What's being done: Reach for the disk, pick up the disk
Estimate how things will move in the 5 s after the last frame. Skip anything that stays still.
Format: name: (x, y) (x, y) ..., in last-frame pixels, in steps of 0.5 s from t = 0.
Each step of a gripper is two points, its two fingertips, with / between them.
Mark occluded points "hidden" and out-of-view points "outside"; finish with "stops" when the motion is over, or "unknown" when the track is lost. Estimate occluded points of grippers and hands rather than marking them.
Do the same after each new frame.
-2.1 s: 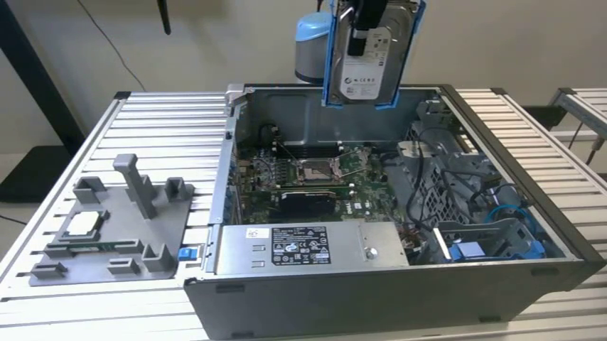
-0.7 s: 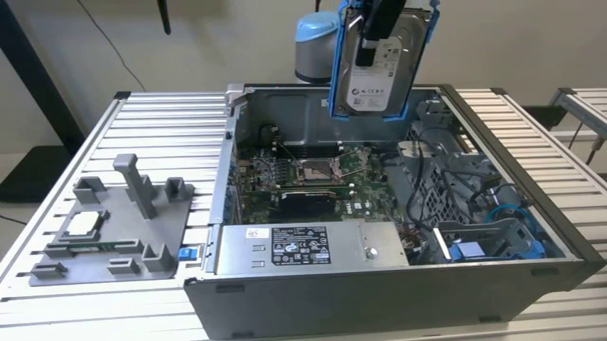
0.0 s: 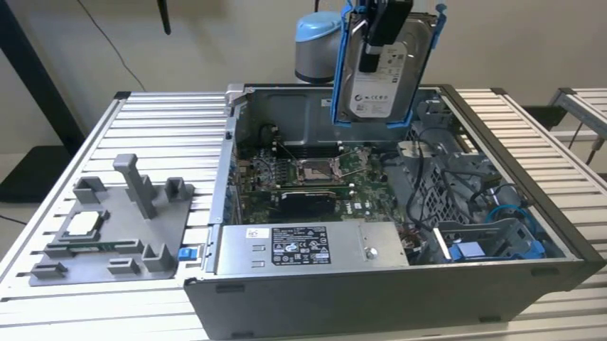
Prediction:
hard disk in blue caddy: (383, 69) (387, 75) (391, 80) (395, 84) (398, 90) (403, 96) (408, 103) (413, 110) (419, 117) (425, 125) (431, 132)
gripper: (363, 68)/(363, 68) (366, 73)/(366, 73) (369, 78)/(369, 78) (372, 83)/(372, 83) (376, 89)/(376, 89) (380, 95)/(380, 95) (384, 102)/(384, 102) (388, 109)/(388, 109) (392, 116)/(392, 116) (397, 124)/(397, 124) (402, 132)/(402, 132)

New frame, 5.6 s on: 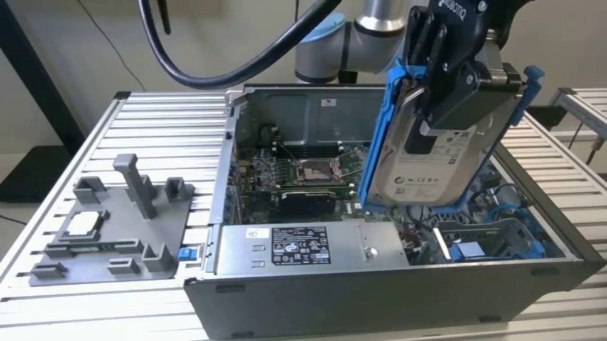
hard disk in blue caddy: (439, 141) (450, 142) (463, 143) (478, 144) (497, 146) (514, 147) (530, 148) (545, 149) (550, 153) (551, 157) (549, 160)
gripper: (409, 142)/(409, 142) (417, 143)/(417, 143) (432, 144)/(432, 144) (449, 146)/(449, 146) (467, 148)/(467, 148) (485, 149)/(485, 149) (503, 150)/(503, 150) (519, 152)/(519, 152) (528, 156)/(528, 156) (528, 160)/(528, 160) (526, 162)/(526, 162)

